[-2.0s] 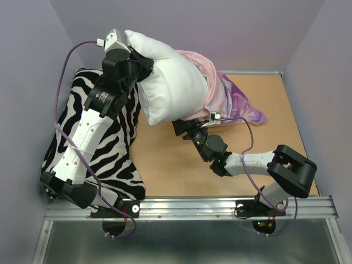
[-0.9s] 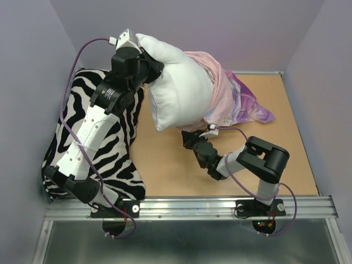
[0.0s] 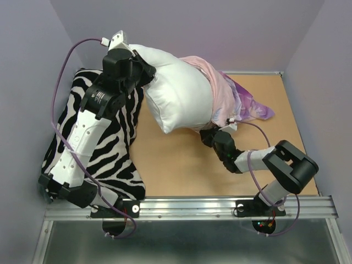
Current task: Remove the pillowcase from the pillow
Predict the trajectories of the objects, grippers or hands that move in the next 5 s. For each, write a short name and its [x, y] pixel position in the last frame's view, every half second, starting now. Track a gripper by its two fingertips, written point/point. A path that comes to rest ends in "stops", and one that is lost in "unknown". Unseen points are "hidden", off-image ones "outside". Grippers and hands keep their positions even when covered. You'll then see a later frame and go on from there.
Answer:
white pillow: [181, 91] [164, 111] [180, 128] [185, 129] [190, 130] [195, 129] [176, 123] [151, 108] [151, 101] [149, 87] [147, 79]
pink and purple pillowcase: [228, 97] [213, 95] [210, 90] [219, 91] [228, 92] [246, 107] [240, 120] [217, 120] [216, 118] [214, 112] [215, 107]
robot's left gripper: [152, 69]/[153, 68] [131, 101]/[132, 101] [153, 139]/[154, 138] [167, 145]/[168, 145] [172, 147]/[172, 147] [167, 139]/[168, 139] [139, 114]/[140, 113] [114, 92]/[115, 91] [117, 81]/[118, 81] [114, 56]/[115, 56] [101, 45]/[102, 44]
robot's right gripper: [201, 131]/[201, 131] [184, 114]/[196, 112] [169, 97]/[184, 92] [168, 103]/[181, 93] [178, 92]/[180, 90] [221, 76]/[221, 76] [224, 84]/[226, 84] [224, 73]/[241, 78] [217, 114]/[230, 120] [224, 114]/[224, 114] [241, 109]/[241, 109]

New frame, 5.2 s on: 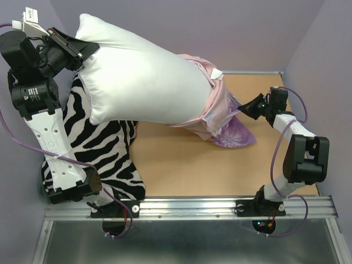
white pillow: [146, 80] [146, 77] [147, 74] [146, 73] [146, 71] [143, 71] [136, 75] [143, 78] [172, 83] [182, 100] [182, 112]
pink and purple pillowcase: [218, 107] [223, 103] [227, 100] [230, 98] [234, 97] [238, 99] [242, 111] [245, 115] [244, 107] [251, 108] [253, 111]
robot's left gripper: [94, 44]/[95, 43] [87, 40]/[88, 39] [86, 38]/[87, 37] [85, 35]/[85, 34] [81, 32]/[81, 31] [77, 30]/[77, 29] [60, 17]/[60, 16] [137, 35]/[138, 34] [184, 57]/[185, 56] [204, 138]/[205, 138] [209, 159]/[216, 162]
robot's right gripper: [240, 109]/[240, 109] [250, 108]/[250, 108] [254, 107]/[254, 107] [258, 106]/[258, 106] [264, 108]/[264, 108] [268, 109]/[268, 109] [287, 117]/[287, 117] [270, 92]/[270, 92] [273, 74]/[273, 74] [281, 75]/[281, 75] [267, 85]/[280, 96]

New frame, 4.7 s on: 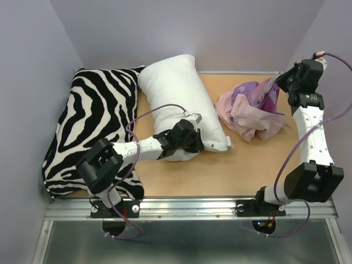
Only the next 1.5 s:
white pillow: [180, 106] [183, 114] stops
robot's left gripper: [203, 148]/[204, 148] [207, 151]/[215, 154] [189, 112]/[200, 114] [166, 106]/[179, 107]
robot's right gripper: [279, 76]/[279, 76] [267, 86]/[282, 98] [233, 78]/[250, 85] [222, 106]/[239, 110]

